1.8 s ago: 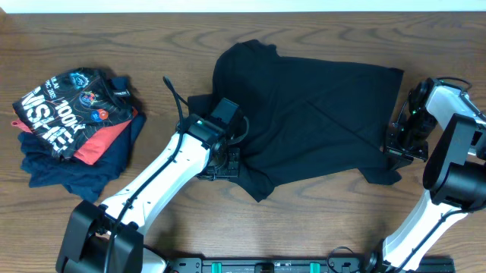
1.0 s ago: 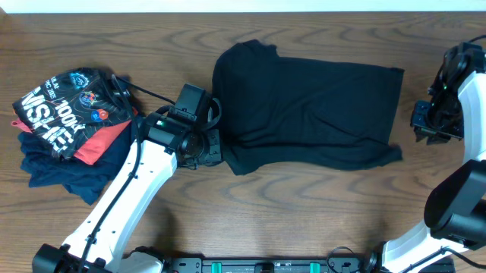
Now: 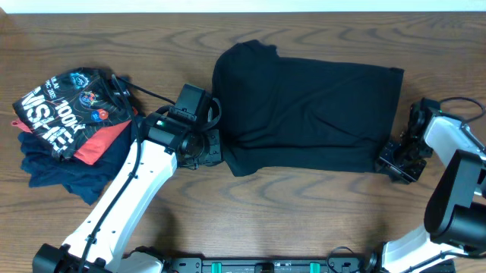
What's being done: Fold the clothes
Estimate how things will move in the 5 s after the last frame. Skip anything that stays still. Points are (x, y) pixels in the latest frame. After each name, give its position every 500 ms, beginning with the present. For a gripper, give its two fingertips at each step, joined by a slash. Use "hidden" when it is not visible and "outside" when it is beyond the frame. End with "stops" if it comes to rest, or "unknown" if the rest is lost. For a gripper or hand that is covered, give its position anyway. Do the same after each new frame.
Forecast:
black polo shirt: (301, 112) (300, 112) (300, 110) (298, 114) (295, 126) (293, 130) (293, 130) (293, 130) (293, 137) (293, 148) (292, 149)
robot's left gripper: (212, 153)/(213, 153) (211, 154)/(212, 154) (211, 155)/(212, 155) (201, 149)/(202, 149) (208, 144)/(209, 144) (215, 138)/(215, 138) (192, 142)/(211, 141) (188, 166)/(208, 163) (184, 183)/(204, 181) (182, 161)/(208, 161) (202, 91)/(226, 91)
robot's right gripper: (377, 169)/(392, 179) (384, 164)/(384, 164) (393, 163)/(393, 163) (444, 136)/(444, 136) (437, 141)/(437, 141) (409, 128)/(409, 128) (401, 137)/(410, 141) (395, 156)/(410, 164) (400, 182)/(407, 186) (406, 176)/(414, 181) (405, 130)/(424, 142)

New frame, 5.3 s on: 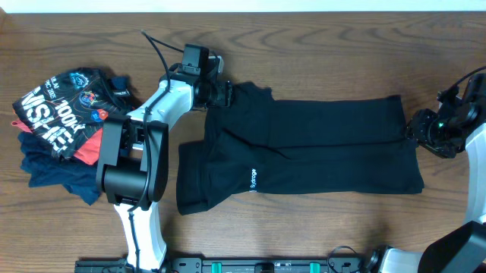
black polo shirt: (292, 149) (292, 149) (292, 149) (292, 149) (292, 149) (292, 152) (292, 155) (290, 168) stops
robot's left gripper: (214, 96)/(233, 96) (218, 95)/(232, 95) (230, 96)/(231, 96) (231, 99)/(231, 99) (230, 101)/(231, 101) (230, 102)/(231, 102) (223, 130)/(223, 130) (213, 166)/(216, 165) (210, 158)/(227, 154) (220, 139)/(236, 138) (231, 171)/(232, 171)
robot's right gripper: (402, 130)/(421, 141) (403, 129)/(420, 139) (405, 123)/(420, 131) (392, 92)/(413, 99) (380, 94)/(400, 102) (393, 100)/(393, 100) (417, 122)/(418, 122) (420, 148)/(428, 151) (408, 149)/(425, 156) (404, 148)/(421, 155) (403, 149)/(421, 156)

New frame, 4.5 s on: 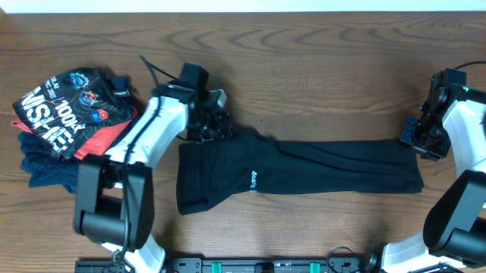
black polo shirt: (290, 168) (291, 169) (291, 170) (292, 171) (292, 171) (292, 171) (303, 171) (315, 170) (311, 170) (303, 170) (301, 170)
robot's left gripper: (220, 139)/(236, 138) (231, 171)/(232, 171) (220, 194)/(220, 194) (206, 184)/(217, 185) (201, 171)/(218, 171) (204, 167)/(222, 167) (205, 162)/(222, 161) stops
robot's right gripper: (404, 148)/(421, 155) (403, 149)/(421, 156) (403, 148)/(421, 155) (403, 148)/(421, 155) (404, 154)/(429, 164) (399, 163)/(424, 174) (415, 168)/(415, 168) (431, 155)/(431, 155) (363, 161)/(363, 161) (344, 158)/(351, 157) (340, 157)/(347, 156)

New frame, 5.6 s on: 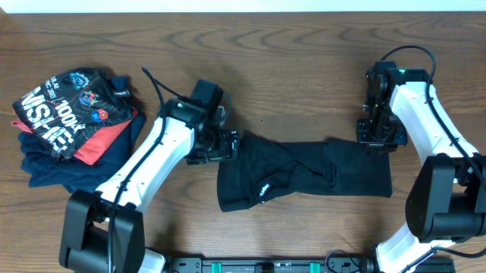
black polo shirt: (301, 170) (306, 169) (302, 170) (292, 171) (281, 172) (280, 173) (283, 174) (284, 171) (291, 156) (291, 156) (284, 152)
robot's left gripper: (211, 159)/(240, 157) (235, 174)/(260, 175) (223, 177)/(223, 177) (191, 143)/(191, 143) (286, 166)/(287, 167) (284, 158)/(299, 162) (226, 105)/(248, 106) (236, 146)/(255, 147) (224, 164)/(242, 163) (241, 113)/(270, 115) (266, 131)/(286, 134)
robot's right gripper: (370, 153)/(379, 153) (371, 153)/(381, 153) (375, 153)/(384, 154) (390, 155)/(400, 157) (390, 155)/(400, 157) (381, 154)/(390, 155) (327, 149)/(336, 150) (295, 174)/(305, 171) (299, 129)/(314, 126) (312, 114)/(346, 105) (319, 121)/(357, 111)

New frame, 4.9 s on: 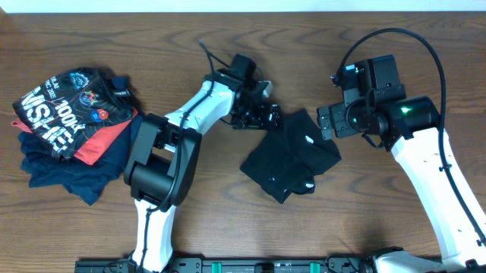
black polo shirt: (291, 156) (255, 134) (203, 110) (116, 99) (74, 112) (74, 115) (74, 117) stops
robot's left gripper: (259, 127)/(283, 129) (280, 139)/(281, 139) (191, 81)/(192, 81) (87, 77)/(88, 76) (22, 114)/(52, 86) (99, 77)/(134, 65) (167, 110)/(204, 114) (134, 136)/(180, 143) (133, 183)/(177, 189) stops
robot's right gripper: (319, 120)/(357, 110) (323, 122)/(361, 113) (342, 120)/(382, 116) (344, 121)/(384, 117) (344, 121)/(384, 118) (343, 94)/(384, 94) (363, 82)/(409, 85) (381, 135)/(430, 142) (367, 179)/(411, 185) (367, 187)/(411, 193) (362, 154)/(407, 152)

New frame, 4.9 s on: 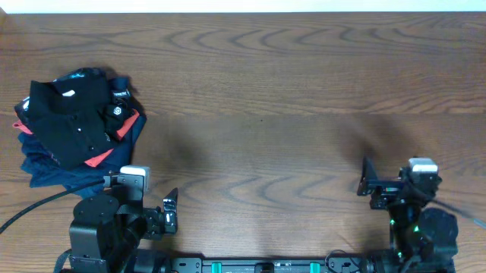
robot's left gripper: (133, 184)/(177, 191) (133, 184)/(177, 191) (133, 184)/(177, 191) (133, 184)/(177, 191) (133, 184)/(177, 191) (123, 186)/(168, 188) (121, 158)/(163, 155) (126, 155)/(166, 152) stops
robot's right gripper: (365, 156)/(411, 157) (350, 154)/(392, 150) stops

